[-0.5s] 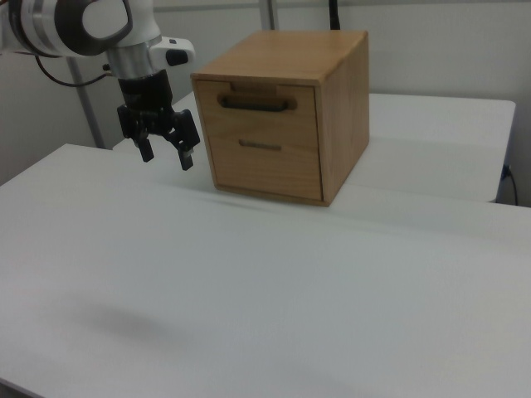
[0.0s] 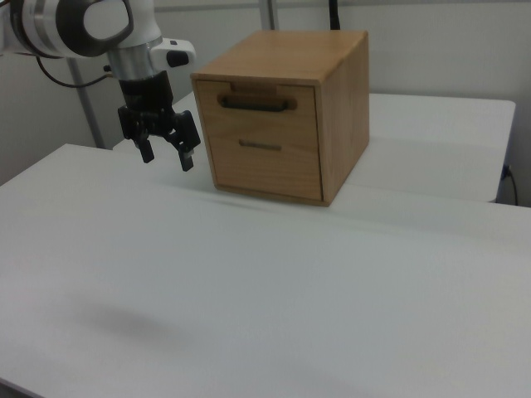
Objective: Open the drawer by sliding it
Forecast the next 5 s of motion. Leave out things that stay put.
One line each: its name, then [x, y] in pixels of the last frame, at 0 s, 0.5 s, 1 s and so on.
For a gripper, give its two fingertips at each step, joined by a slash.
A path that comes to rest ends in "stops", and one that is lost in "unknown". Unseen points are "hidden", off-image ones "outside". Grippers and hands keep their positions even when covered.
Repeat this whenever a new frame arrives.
gripper: [188, 169]/[152, 162] [188, 169]/[152, 162] [188, 169]/[152, 162] [203, 166]/[170, 157] [194, 174]/[178, 156] [173, 166]/[181, 140] [193, 148]/[209, 116] [216, 135]/[230, 101] [238, 125]/[247, 97] [246, 116]/[250, 101] [251, 112]/[253, 105]

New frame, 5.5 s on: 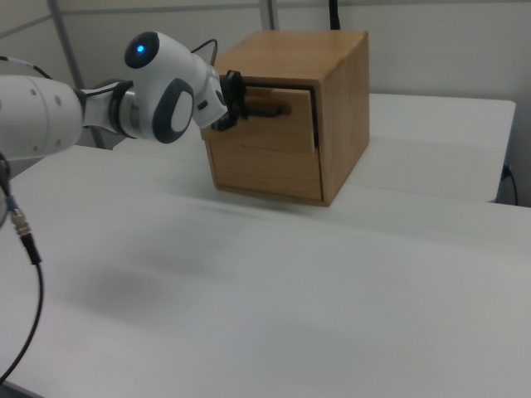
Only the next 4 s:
wooden drawer with black handle: [264, 110] [250, 125] [235, 140] stops
gripper: [245, 117]/[247, 110] [221, 136]/[224, 129] [198, 156]/[202, 149] [190, 155]/[196, 143] [155, 131]/[172, 99] [151, 142]/[149, 117] [166, 164]/[145, 155] [158, 174]/[132, 171] [161, 168]/[128, 169]

